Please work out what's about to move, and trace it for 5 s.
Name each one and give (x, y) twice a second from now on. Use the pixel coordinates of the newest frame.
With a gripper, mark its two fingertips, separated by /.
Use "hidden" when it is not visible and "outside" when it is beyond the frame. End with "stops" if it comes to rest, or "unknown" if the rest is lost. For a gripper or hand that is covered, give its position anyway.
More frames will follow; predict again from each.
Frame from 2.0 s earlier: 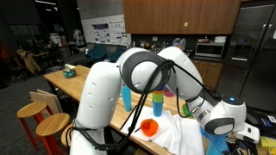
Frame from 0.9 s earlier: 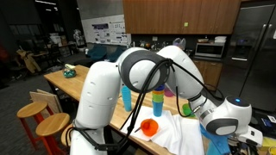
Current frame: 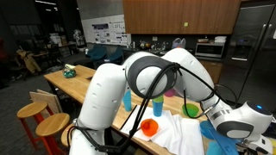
gripper: outside/(223, 150) outside outside outside outside/(228, 153) outside/(233, 141) (240, 149)/(226, 134) outside/(221, 147) outside/(230, 153) outside/(223, 153) outside/(212, 146)

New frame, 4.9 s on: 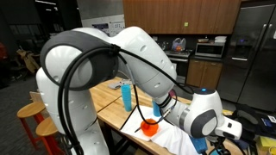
gripper: outside/(214, 147) outside/(200, 146) outside/(198, 147) outside outside outside outside outside outside outside outside

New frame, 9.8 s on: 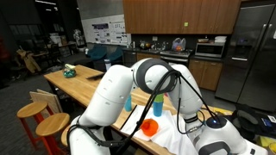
gripper: outside outside (248, 146)/(248, 145) (238, 143)/(238, 143) (234, 147)/(233, 147) (235, 152)/(231, 148) (237, 153)/(229, 145) outside/(230, 140) (243, 152)/(228, 137) (241, 152)/(227, 137) (244, 153)/(230, 140)

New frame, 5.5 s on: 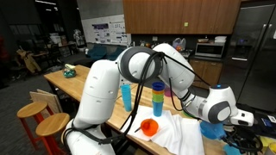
light blue plastic cup: (232, 151) (234, 151) (235, 151) (236, 151) (238, 151) (243, 147) (248, 141) (236, 122) (220, 110) (215, 109) (215, 109)
gripper: (243, 153)/(229, 139) (242, 153)/(228, 141) (244, 153)/(235, 145) (243, 150)/(238, 146) (245, 150)/(241, 146) (254, 146)/(252, 145) (258, 139)/(257, 139) (246, 116)/(245, 116) (223, 106)/(223, 105) (221, 106)/(220, 106) (221, 106)/(220, 106)

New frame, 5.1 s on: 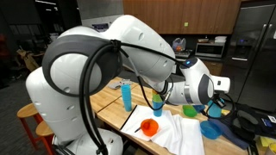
light blue plastic cup: (215, 109) (215, 109) (212, 107) (189, 94) (177, 85) (174, 84) (165, 77) (161, 72) (158, 71) (157, 73) (155, 74)
gripper: (221, 106)/(220, 106) (221, 106)/(220, 106) (221, 107)/(220, 106) (191, 91)/(190, 90) (181, 82)/(181, 81) (178, 81)/(178, 81) (167, 74)/(166, 74) (162, 68)/(161, 68) (160, 68)/(160, 68) (156, 74)/(155, 74) (156, 72)/(156, 71)

